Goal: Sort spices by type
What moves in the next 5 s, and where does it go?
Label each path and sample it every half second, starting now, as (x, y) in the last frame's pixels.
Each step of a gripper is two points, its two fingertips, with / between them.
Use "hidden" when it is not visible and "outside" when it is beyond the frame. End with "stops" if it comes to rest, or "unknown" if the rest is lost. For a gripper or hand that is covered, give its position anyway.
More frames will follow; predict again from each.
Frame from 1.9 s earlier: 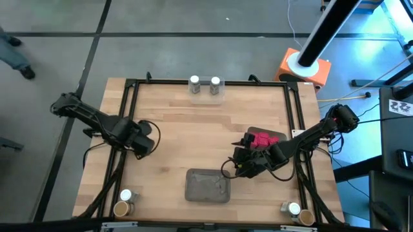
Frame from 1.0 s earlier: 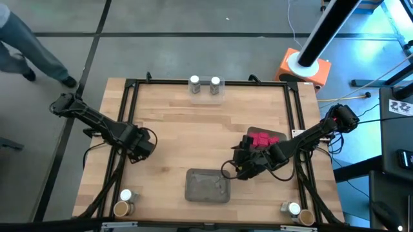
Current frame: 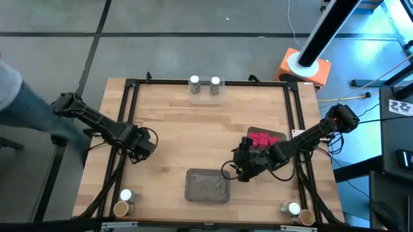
spice jar with wooden lid: hidden hidden hidden (161, 157) (183, 169) hidden hidden hidden hidden hidden (197, 179)
robot's left gripper: (131, 141)/(136, 151) (137, 143)/(142, 153) (141, 145)/(145, 155) (150, 146)/(154, 156) (176, 152)/(178, 164) (193, 166)/(192, 178) (195, 170)/(194, 182) (197, 169)/(195, 184) (186, 170)/(188, 187) (165, 189)/(174, 203) (139, 210)/(154, 219)
robot's right gripper: (230, 164)/(232, 152) (230, 164)/(232, 152) (230, 165)/(231, 152) (233, 166)/(233, 153) (234, 168)/(234, 155) (235, 168)/(235, 155) (235, 169)/(235, 155) (235, 169)/(235, 155) (236, 169)/(235, 155) (237, 163)/(235, 150) (231, 153)/(230, 140)

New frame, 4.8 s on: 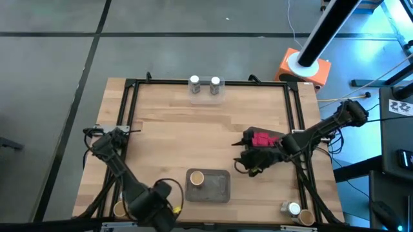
spice bottle with white cap: hidden hidden (129, 196) (129, 196) (129, 196) (129, 196) (129, 196) (129, 196) (129, 196) (130, 194) (133, 188)
robot's left gripper: (149, 203)/(163, 214) (128, 217)/(145, 224) (119, 226)/(137, 231) (115, 225)/(133, 229) (115, 219)/(132, 225) (115, 217)/(131, 225) (119, 215)/(134, 223) (120, 219)/(134, 227) (116, 216)/(130, 224) (123, 208)/(135, 216) (134, 202)/(146, 210)
robot's right gripper: (234, 158)/(232, 145) (229, 151)/(227, 138) stops

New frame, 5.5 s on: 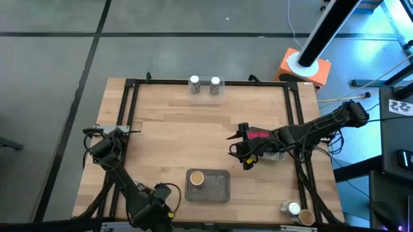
robot's left gripper: (151, 196)/(161, 205) (159, 189)/(168, 201) (167, 177)/(175, 192) (166, 179)/(171, 196) (155, 186)/(163, 202) (152, 183)/(160, 198) (151, 183)/(160, 198) (148, 180)/(159, 194) (151, 180)/(161, 194) stops

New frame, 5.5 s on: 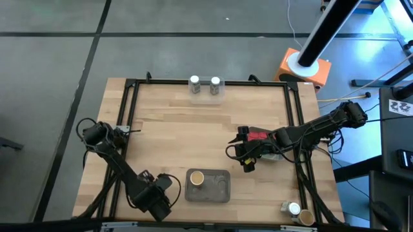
spice jar with wooden lid: hidden hidden (185, 185) (199, 188) (203, 190) hidden hidden hidden hidden hidden (197, 189)
robot's left gripper: (155, 184)/(163, 197) (159, 185)/(165, 196) (174, 176)/(179, 188) (197, 176)/(200, 190) (199, 179)/(201, 193) (194, 182)/(196, 195) (195, 184)/(197, 197) (196, 183)/(198, 196) (195, 180)/(199, 197) (186, 175)/(191, 191) (156, 176)/(165, 190)
robot's right gripper: (231, 157)/(229, 143) (234, 159)/(231, 145) (247, 165)/(245, 151) (251, 169)/(250, 155) stops

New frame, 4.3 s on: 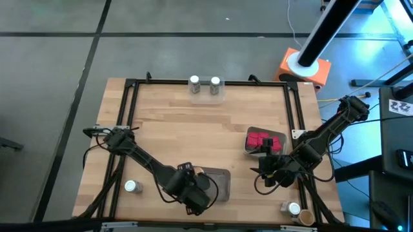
spice bottle with white cap: (134, 187) hidden hidden hidden hidden hidden hidden hidden hidden hidden (175, 150)
robot's left gripper: (194, 179)/(198, 196) (169, 175)/(176, 191) (140, 173)/(151, 185) (131, 174)/(144, 186) (125, 180)/(138, 191) (125, 178)/(138, 190) (127, 179)/(138, 191) (127, 181)/(136, 192) (133, 183)/(137, 190) (146, 175)/(151, 183) (169, 146)/(174, 154)

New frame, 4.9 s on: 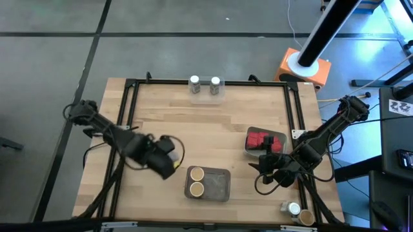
spice bottle with white cap: (172, 156) (190, 128) (193, 100) (194, 87) hidden hidden hidden hidden (194, 93) stops
robot's left gripper: (165, 153)/(170, 160) (180, 122)/(185, 129) (184, 92)/(189, 98) (188, 76)/(193, 82) (191, 87)/(195, 93) (191, 88)/(195, 95) (190, 87)/(195, 96) (196, 86)/(200, 97) (191, 112)/(195, 126) (200, 138)/(201, 153) (200, 145)/(200, 160)
robot's right gripper: (249, 164)/(249, 150) (248, 157)/(249, 144) (248, 148)/(250, 135) (246, 140)/(248, 128) (246, 140)/(248, 127) (246, 142)/(248, 129) (246, 142)/(248, 129) (245, 142)/(247, 129) (244, 150)/(245, 137) (258, 180)/(257, 166) (284, 210)/(287, 196)

